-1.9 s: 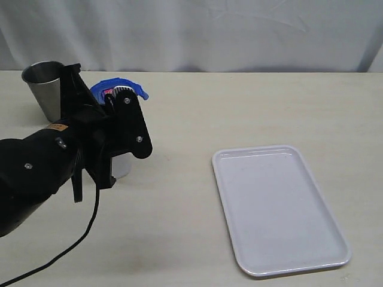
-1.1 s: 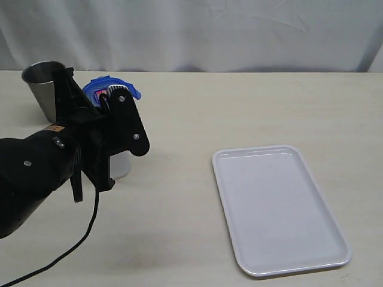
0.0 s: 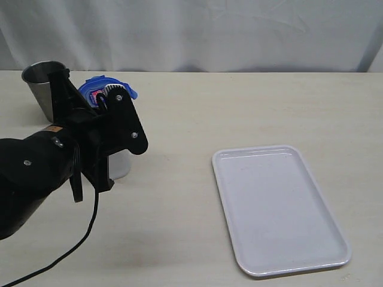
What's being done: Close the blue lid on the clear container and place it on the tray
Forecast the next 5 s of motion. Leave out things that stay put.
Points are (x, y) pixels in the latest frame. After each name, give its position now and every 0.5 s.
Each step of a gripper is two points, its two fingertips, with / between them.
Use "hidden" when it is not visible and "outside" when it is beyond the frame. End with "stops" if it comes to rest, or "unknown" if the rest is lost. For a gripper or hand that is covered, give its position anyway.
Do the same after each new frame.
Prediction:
blue lid: (102, 92) (99, 92) (102, 92) (107, 96) (134, 128) (140, 136) stops
robot's left gripper: (105, 114)/(106, 119) (100, 111)/(102, 116) (104, 115)/(106, 120) (95, 100)/(107, 127) (92, 99)/(105, 126) (17, 21)/(56, 42) outside outside outside outside outside
robot's right gripper: outside outside outside outside outside outside outside outside (274, 38)/(291, 48) (211, 82)/(231, 80) (191, 90)/(208, 92)

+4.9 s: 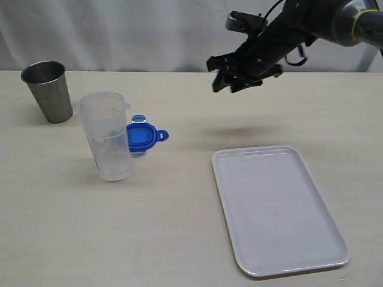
blue lid: (140, 136) (140, 136) (140, 136) (140, 136) (143, 136) (156, 140) (175, 152) (177, 161) (179, 165) (177, 164) (174, 163)
robot's left gripper: outside (5, 176)/(7, 178) (11, 182)/(13, 184) (12, 184)/(14, 185) (12, 184)/(14, 185) (14, 185)/(16, 187) (15, 187)/(17, 188) (15, 187)/(17, 189) (17, 189)/(19, 190) stops
robot's right gripper: (215, 89)/(234, 90) (163, 122)/(181, 121) (162, 145)/(162, 123) (161, 142)/(162, 128) (139, 117)/(140, 116) (162, 140)/(163, 138) (183, 158)/(184, 156) (179, 174)/(181, 170) (175, 176)/(178, 162) (166, 198)/(173, 172) (168, 183)/(170, 177)

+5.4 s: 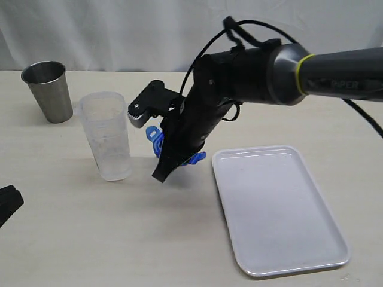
blue lid: (174, 146) (169, 196) (172, 194) (171, 192) (156, 182) (118, 152) (52, 79) (84, 88) (89, 82) (80, 50) (72, 79)
robot's right gripper: (165, 164)/(168, 160) (156, 212)/(162, 204) (153, 225)/(158, 207) (160, 220)/(162, 209) (153, 199)/(154, 196) (131, 152)/(132, 149) (51, 56)/(55, 54) (102, 73)/(105, 73) (106, 69)/(109, 69) (86, 36)/(90, 37) (55, 54)/(58, 55)

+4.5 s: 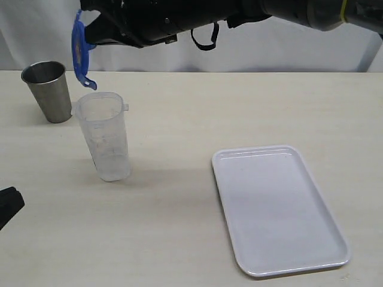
blue lid: (80, 50) (72, 79) (75, 94) (86, 101) (92, 100) (89, 88) (98, 89) (102, 92) (102, 95) stops
clear plastic container: (105, 136) (106, 136) (106, 136) (106, 135) (106, 131) (106, 129) (109, 129) (111, 129) stops
robot's left gripper: (20, 193)/(22, 195) (20, 194)/(22, 195) (20, 194)/(22, 195) (21, 194)/(22, 196) (21, 195)/(23, 196) (22, 196)/(24, 197) (23, 197)/(24, 198) (23, 197)/(25, 199) (23, 197)/(25, 199) (23, 197)/(25, 199) (9, 182)/(11, 184)
robot's right gripper: (86, 36)/(90, 37) (55, 54)/(58, 55) (86, 76)/(89, 77) (116, 84)/(120, 84) (120, 94)/(123, 94) (111, 71)/(114, 71) (126, 73)/(128, 74) (129, 83)/(132, 83) (129, 84)/(132, 84) (122, 84)/(139, 86) (125, 39)/(142, 39)

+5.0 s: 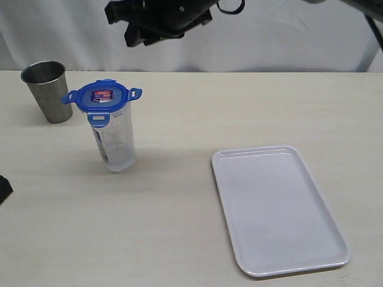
robot's left gripper: (9, 182)/(11, 184) outside outside outside outside outside outside outside outside (19, 87)/(21, 88) (25, 82)/(27, 82)
robot's right gripper: (125, 39)/(142, 39) (151, 25)/(153, 25) (203, 33)/(205, 33) (212, 20)/(214, 20) (214, 16)/(216, 16) stops

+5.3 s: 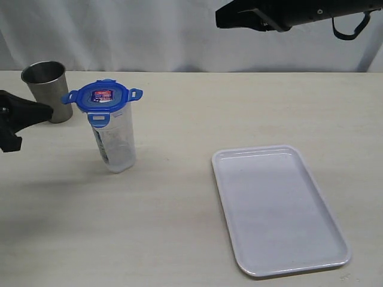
blue lid: (102, 97) (102, 97) (102, 97) (103, 98) (104, 98) (106, 98) (109, 97) stops
robot's left gripper: (50, 110)/(52, 113) (31, 56)/(33, 56) (61, 76)/(62, 77) (74, 81)/(75, 81) (80, 81)/(81, 82) (53, 84)/(54, 85) (77, 98)/(78, 99) (67, 85)/(68, 86) stops
robot's right gripper: (215, 19)/(216, 19) (184, 84)/(186, 84) (146, 115)/(148, 114) (140, 138)/(142, 137) (142, 134)/(144, 133) (144, 130)/(145, 129) (143, 131)/(145, 130) (149, 103)/(151, 102) (139, 102)/(141, 102) (136, 105)/(138, 104) (134, 102)/(136, 102)

